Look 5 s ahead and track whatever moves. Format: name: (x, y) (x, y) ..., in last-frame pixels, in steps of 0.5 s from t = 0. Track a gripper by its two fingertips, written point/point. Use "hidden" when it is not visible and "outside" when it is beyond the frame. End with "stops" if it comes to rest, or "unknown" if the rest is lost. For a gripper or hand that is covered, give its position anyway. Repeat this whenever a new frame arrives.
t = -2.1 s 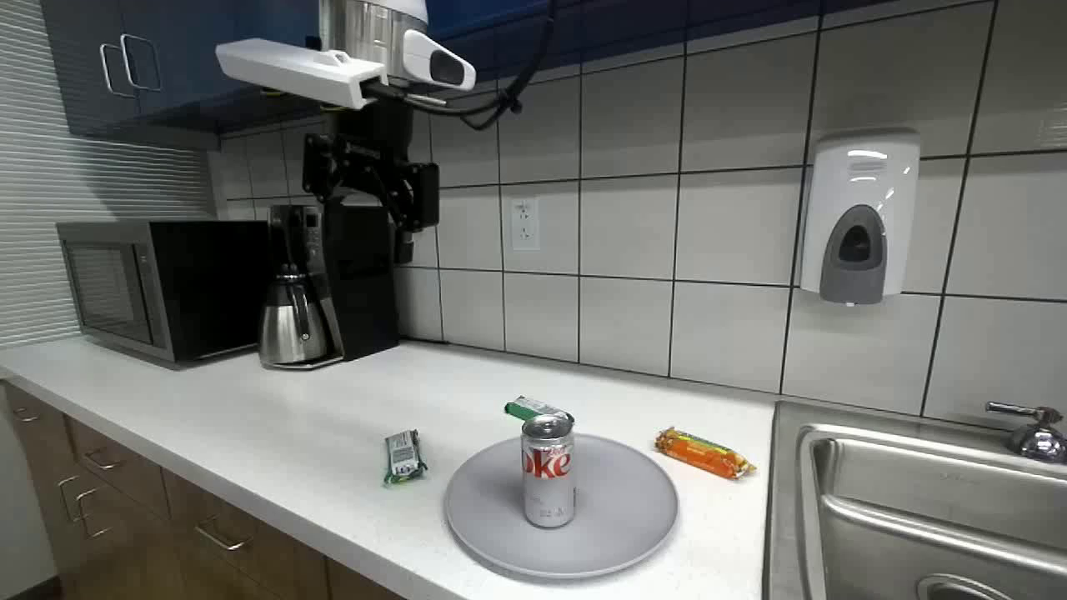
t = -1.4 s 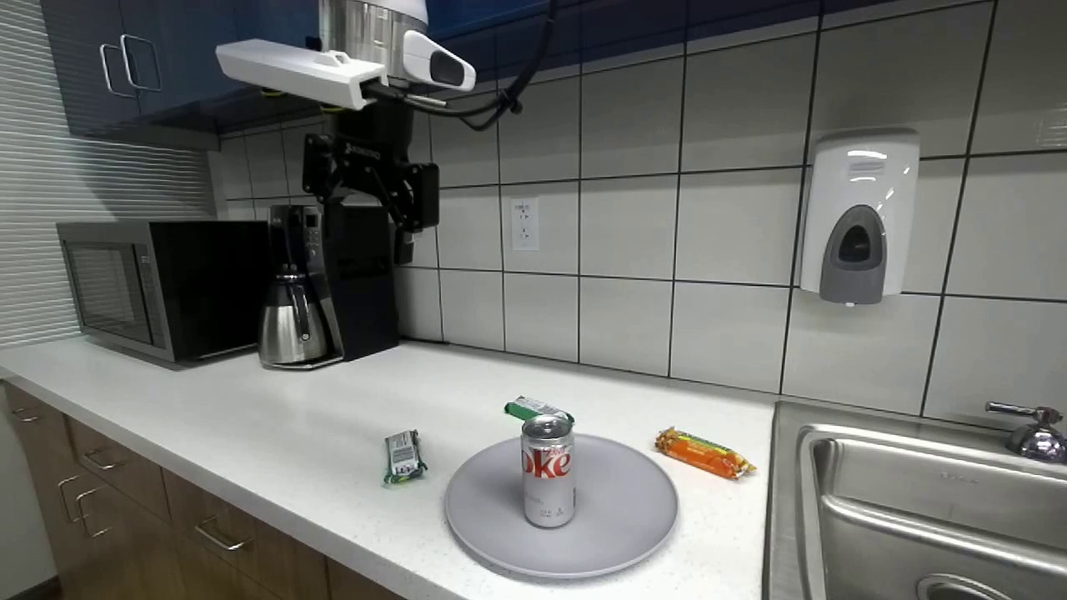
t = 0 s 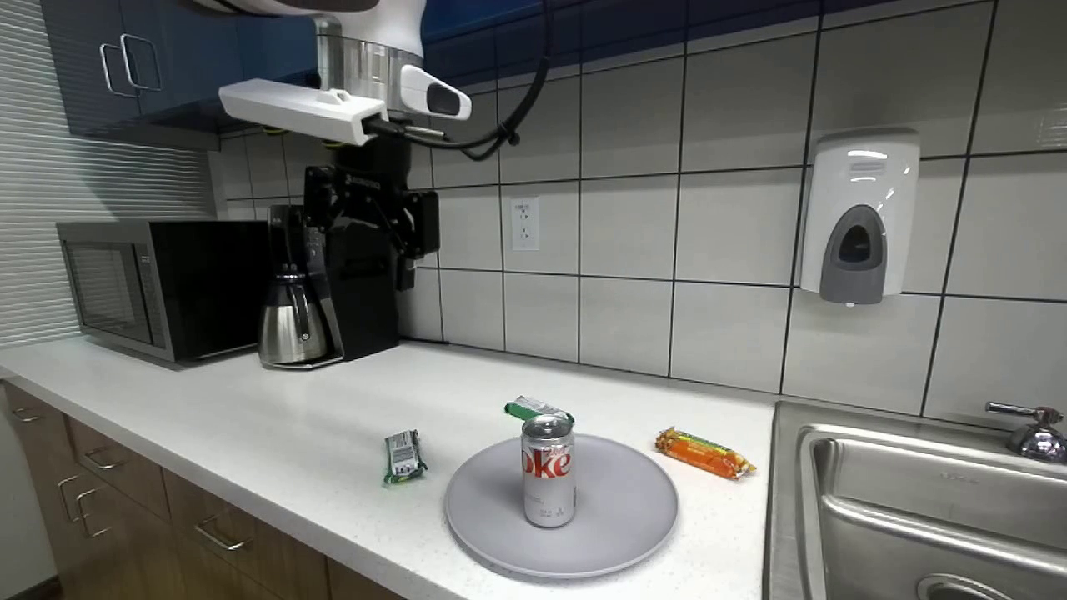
gripper: (406, 286)/(339, 267) (439, 310)/(373, 293) (477, 348)/(412, 330) (519, 377)/(450, 361) (551, 393)/(478, 379) (564, 409)/(490, 395) (570, 432)/(497, 416) (580, 446)/(509, 430) (584, 455)/(513, 438) (573, 459)/(522, 447) (571, 459)/(524, 448)

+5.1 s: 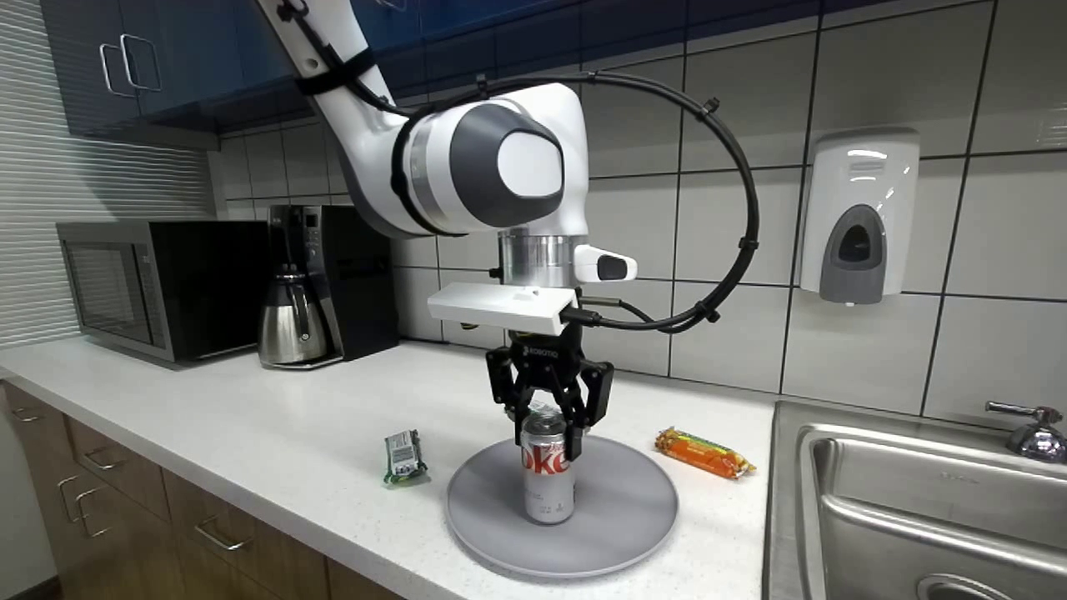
silver Diet Coke can: (549, 468) (564, 426) (593, 447) (623, 472) (654, 497) (661, 529) (667, 551) stops
gripper: (571, 456)/(525, 445) (587, 415)/(540, 405) (629, 403)/(576, 391) (671, 435)/(612, 417) (687, 488)/(623, 463) (692, 539)/(628, 509) (700, 548)/(635, 517) (724, 537)/(627, 494) (734, 476)/(641, 446) (716, 434)/(637, 409) (725, 448)/(655, 418)

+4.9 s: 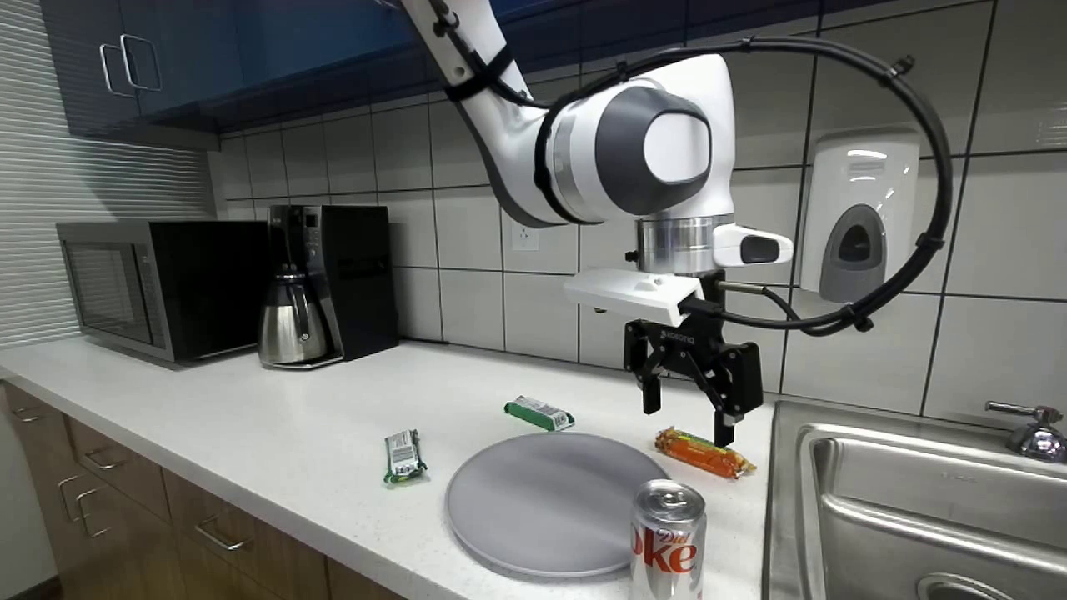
gripper: (723, 444)/(653, 416) (718, 455)/(661, 423) (701, 442)/(656, 410) (696, 437)/(653, 407) (696, 438)/(653, 407) (690, 435)/(654, 404) (688, 447)/(663, 414) (703, 461)/(687, 425) (706, 462)/(698, 426) stops

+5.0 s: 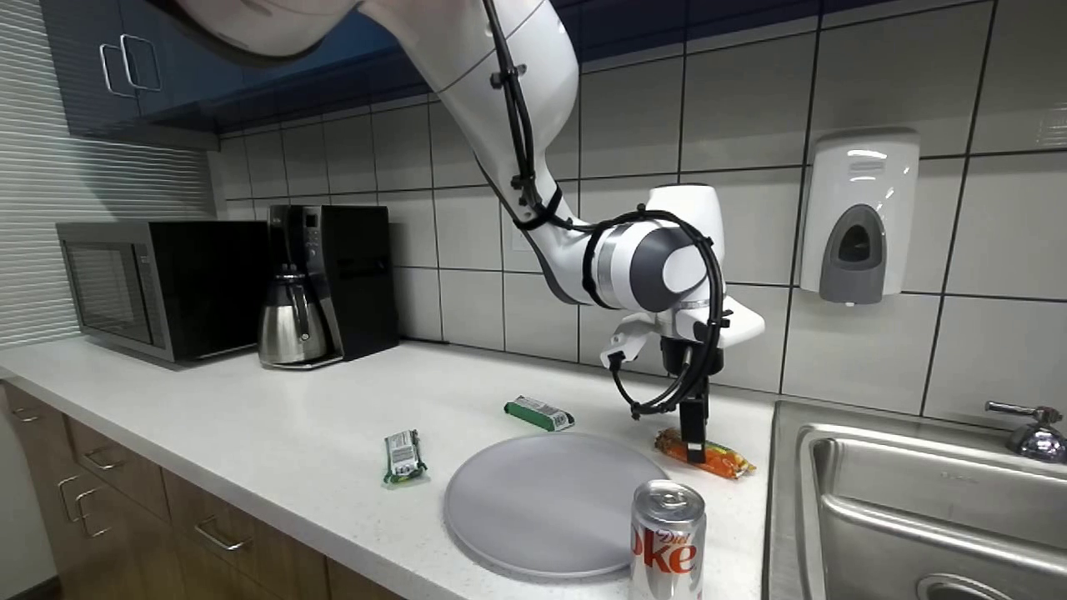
orange snack bar: (704, 453) (704, 453) (703, 449) (701, 441) (699, 423) (675, 409) (649, 422) (623, 436) (609, 455) (604, 469) (603, 470)
gripper: (699, 464)/(698, 428) (699, 468)/(701, 433) (699, 465)/(700, 442) (700, 460)/(701, 444) (696, 439)/(695, 423) (674, 423)/(671, 408) (644, 433)/(639, 418) (623, 449)/(616, 434) (610, 469)/(603, 453) (609, 474)/(596, 447) (612, 466)/(595, 433)

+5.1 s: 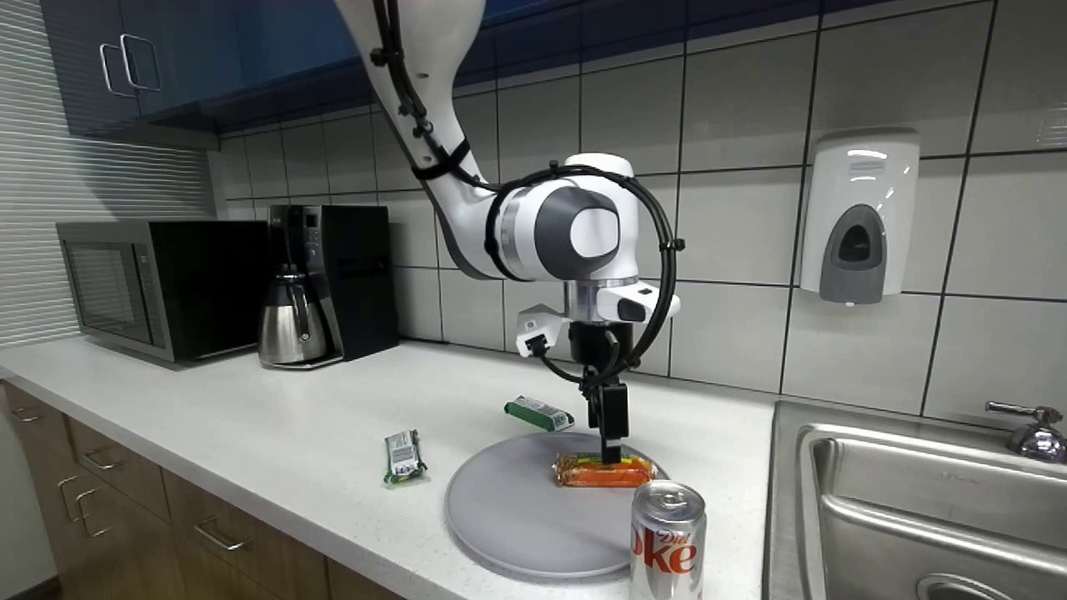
gripper: (612, 463)/(595, 430) (610, 437)/(592, 408) (592, 422)/(576, 395) (571, 415)/(563, 390) (555, 408)/(554, 384) (533, 409)/(538, 385) (530, 417)/(541, 393) stops

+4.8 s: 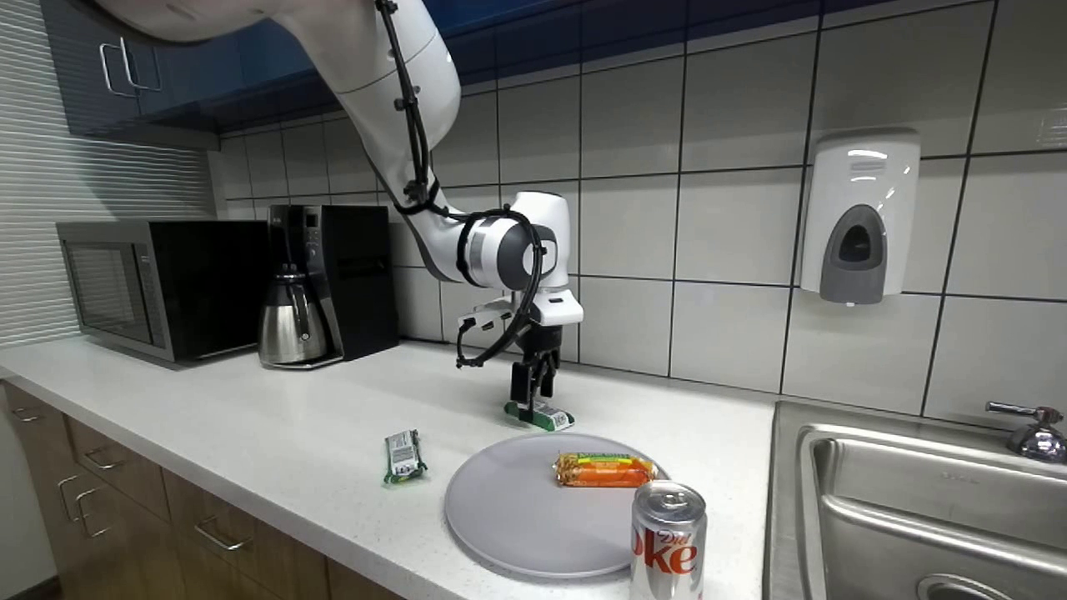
green snack bar: (539, 413) (539, 413) (540, 413) (543, 413) (548, 409) (556, 400) (554, 403) (547, 412) (556, 423) (560, 436) (558, 445)
gripper: (528, 421)/(545, 398) (527, 422)/(549, 400) (528, 423)/(548, 407) (532, 422)/(545, 412) (539, 418)/(552, 408) (549, 406)/(561, 396) (545, 412)/(557, 401) (537, 421)/(547, 410) (552, 433)/(558, 420) (560, 448)/(560, 434) (563, 458)/(559, 443)

